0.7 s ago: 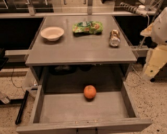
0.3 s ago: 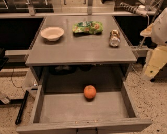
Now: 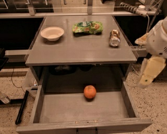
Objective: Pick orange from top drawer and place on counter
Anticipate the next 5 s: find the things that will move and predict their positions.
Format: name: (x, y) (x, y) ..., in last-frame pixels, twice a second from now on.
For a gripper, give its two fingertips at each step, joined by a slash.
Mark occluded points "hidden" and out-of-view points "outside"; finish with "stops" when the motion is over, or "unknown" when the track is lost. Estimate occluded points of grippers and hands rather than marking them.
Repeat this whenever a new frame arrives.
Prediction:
robot gripper: (135, 42)/(140, 87) (122, 61)/(127, 104) (114, 67)/(115, 108) (111, 67)/(109, 106) (108, 68)/(105, 103) (105, 69)/(99, 101) (100, 74)/(94, 103) (95, 77)/(90, 105) (92, 79)/(87, 105) (90, 82)/(85, 101) (88, 84)/(84, 98)

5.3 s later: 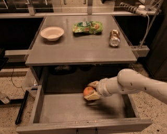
orange: (89, 93) (91, 91) (94, 84) (95, 67) (95, 51) (93, 40) (92, 38) (92, 40) (91, 43) stops
robot gripper: (88, 85)/(84, 97) (89, 83)/(86, 96) (92, 75)/(88, 89) (93, 57)/(90, 72) (92, 42)/(89, 55) (91, 31)/(88, 43) (91, 29)/(86, 40) (92, 32)/(85, 41) (91, 36)/(85, 44) stops

